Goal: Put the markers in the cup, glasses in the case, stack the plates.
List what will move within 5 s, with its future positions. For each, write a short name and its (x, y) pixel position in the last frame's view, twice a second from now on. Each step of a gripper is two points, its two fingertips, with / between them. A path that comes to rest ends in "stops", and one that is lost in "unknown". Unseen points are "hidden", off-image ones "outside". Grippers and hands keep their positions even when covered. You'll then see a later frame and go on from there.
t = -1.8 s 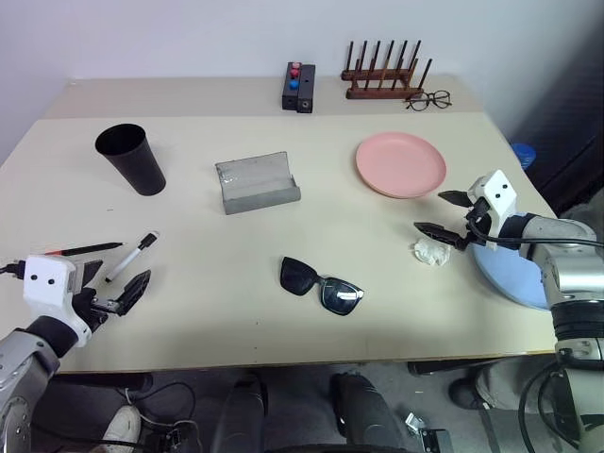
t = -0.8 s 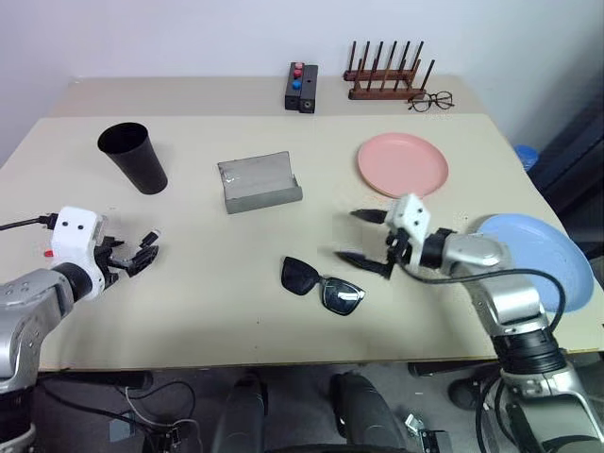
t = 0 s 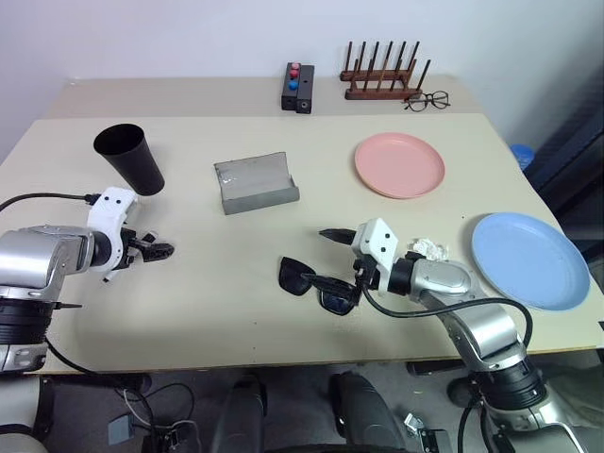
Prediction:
white marker with black cap: (133, 256) (133, 256) (145, 255) (157, 191) (136, 150) (115, 110) (108, 93) (115, 96) hidden hidden hidden
left gripper: (174, 249)/(154, 236) (153, 288)/(121, 246) (138, 277)/(133, 271) (156, 220)/(151, 216) (142, 181)/(137, 178) (128, 142)/(123, 140) (124, 124)/(117, 123) (129, 126)/(123, 125) (141, 126)/(117, 126) (130, 180)/(101, 170) (119, 234)/(84, 214)
right gripper: (300, 275)/(318, 232) (293, 272)/(312, 228) (292, 275)/(310, 231) (287, 272)/(304, 226) (271, 249)/(291, 204) (255, 226)/(278, 181) (246, 210)/(273, 167) (246, 211)/(272, 168) (246, 211)/(273, 168) (247, 215)/(272, 172) (248, 218)/(272, 175)

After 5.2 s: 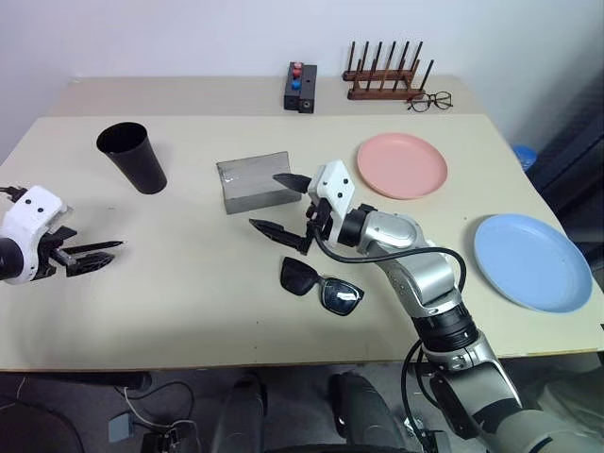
black marker with red cap: (83, 249) (78, 260) (79, 274) (104, 276) (126, 255) (123, 238) (106, 143) (84, 71) (97, 94) (114, 109) hidden
left gripper: (114, 256)/(77, 231) (118, 265)/(94, 245) (122, 264)/(115, 258) (139, 244)/(134, 240) (150, 227)/(146, 224) (136, 240)/(128, 235) (115, 151)/(108, 148) (91, 80)/(83, 78) (105, 101)/(97, 100) (118, 110)/(111, 110) (121, 109)/(105, 109)
right gripper: (248, 220)/(272, 176) (252, 222)/(275, 179) (255, 223)/(278, 181) (254, 224)/(277, 182) (253, 224)/(277, 181) (252, 222)/(276, 179) (249, 211)/(274, 167) (242, 197)/(269, 152) (242, 192)/(271, 147) stops

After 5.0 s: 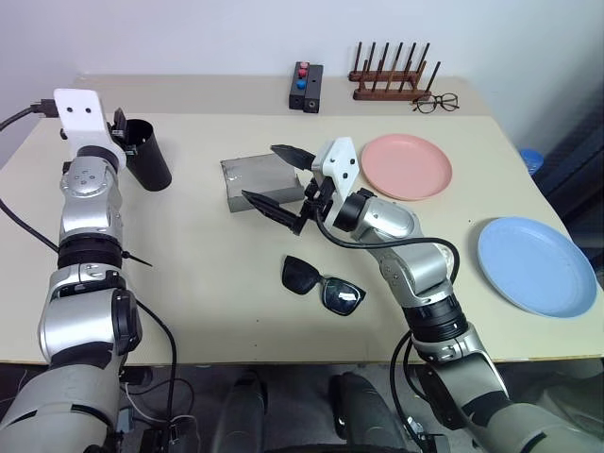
grey glasses case: (258, 183) (258, 183) (258, 183) (256, 189) (258, 208) (268, 220) (275, 228) stops
black sunglasses: (321, 285) (321, 285) (321, 285) (321, 285) (321, 285) (321, 285) (321, 285) (321, 285) (321, 285) (337, 277) (338, 274)
left gripper: (121, 109)/(105, 109) (247, 148)/(212, 126) (264, 210)/(238, 182) (261, 219)/(252, 208) (257, 237)/(251, 228) (263, 250)/(256, 238) (266, 255)/(260, 238) (263, 235)/(260, 213) (240, 257)/(233, 235) (243, 256)/(236, 234) (246, 262)/(239, 240)
right gripper: (242, 191)/(270, 147) (268, 210)/(292, 164) (321, 233)/(341, 190) (335, 234)/(356, 192) (338, 235)/(359, 192) (339, 239)/(359, 197) (337, 250)/(353, 207) (321, 292)/(331, 244) (323, 292)/(333, 255) (342, 287)/(348, 257) (344, 282)/(348, 258)

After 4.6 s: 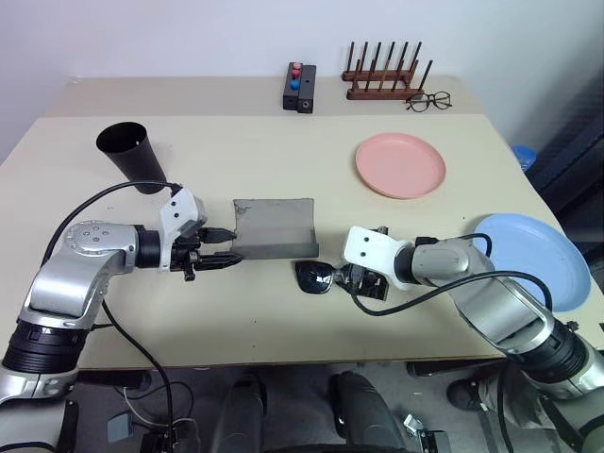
black sunglasses: (337, 277) (338, 273) (339, 268) (336, 265) (336, 265) (338, 266) (335, 263) (334, 260) (331, 250) (299, 211) (262, 224)
left gripper: (244, 257)/(237, 235) (247, 263)/(239, 242) (249, 269)/(242, 247) (251, 270)/(243, 248) (252, 272)/(243, 250) (252, 271)/(243, 249) (254, 272)/(246, 250) (254, 271)/(247, 250) (241, 266)/(232, 246) (196, 262)/(182, 243) (197, 271)/(183, 252)
right gripper: (343, 286)/(349, 259) (344, 281)/(348, 258) (345, 276)/(347, 257) (343, 269)/(344, 253) (342, 270)/(340, 251) (342, 275)/(335, 250) (341, 272)/(331, 248) (339, 263)/(334, 251) (336, 249)/(334, 240) (304, 212)/(304, 201) (267, 226)/(269, 215)

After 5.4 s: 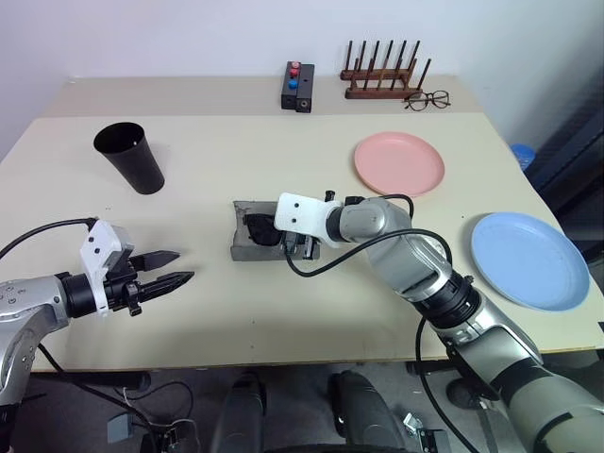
left gripper: (195, 273)/(180, 254) (193, 252)/(178, 235) (193, 237)/(176, 221) (194, 240)/(178, 224) (199, 243)/(183, 226) (200, 243)/(183, 226) (206, 246)/(190, 230) (229, 190)/(222, 184) (262, 197)/(258, 193) (282, 226)/(278, 221) (281, 207)/(277, 203)
right gripper: (288, 233)/(290, 223) (281, 238)/(286, 222) (282, 235)/(285, 226) (314, 231)/(315, 225) (306, 231)/(307, 226) (307, 234)/(308, 228) (303, 239)/(304, 233) (305, 238)/(305, 232) (323, 234)/(323, 229) (343, 228)/(344, 224) (344, 230)/(345, 226)

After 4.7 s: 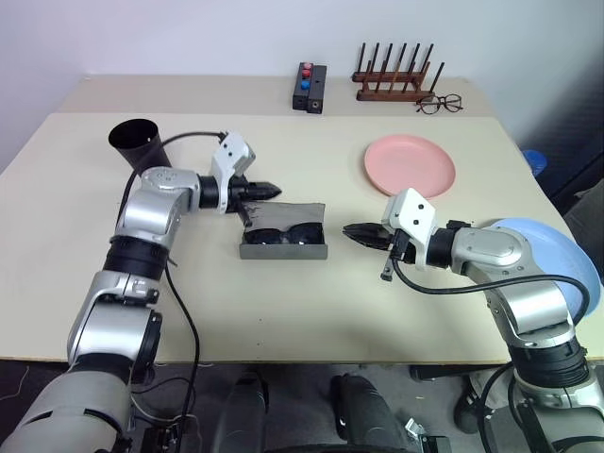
grey glasses case: (280, 231) (281, 242) (281, 252) (280, 257) stops
pink plate: (401, 165) (401, 165) (401, 165) (401, 165) (404, 160) (435, 128) (507, 213) (537, 255) (538, 260) stops
crumpled white tissue: (432, 252) (432, 252) (432, 252) (432, 252) (432, 252) (432, 252) (432, 252) (432, 252) (437, 250) (479, 222) (505, 253)
left gripper: (281, 192)/(277, 188) (281, 218)/(277, 214) (282, 236)/(278, 231) (275, 234)/(271, 231) (261, 249)/(256, 245) (277, 250)/(273, 246) (290, 245)/(285, 241) (290, 244)/(286, 240) (291, 251)/(286, 247) stops
right gripper: (343, 230)/(343, 226) (345, 229)/(346, 225) (353, 223)/(358, 216) (381, 204)/(392, 189) (396, 198)/(400, 187) (422, 177)/(424, 171) (495, 252)/(497, 246) (472, 271)/(481, 250) (433, 259)/(442, 243) (470, 230)/(476, 224) (493, 244)/(516, 217)

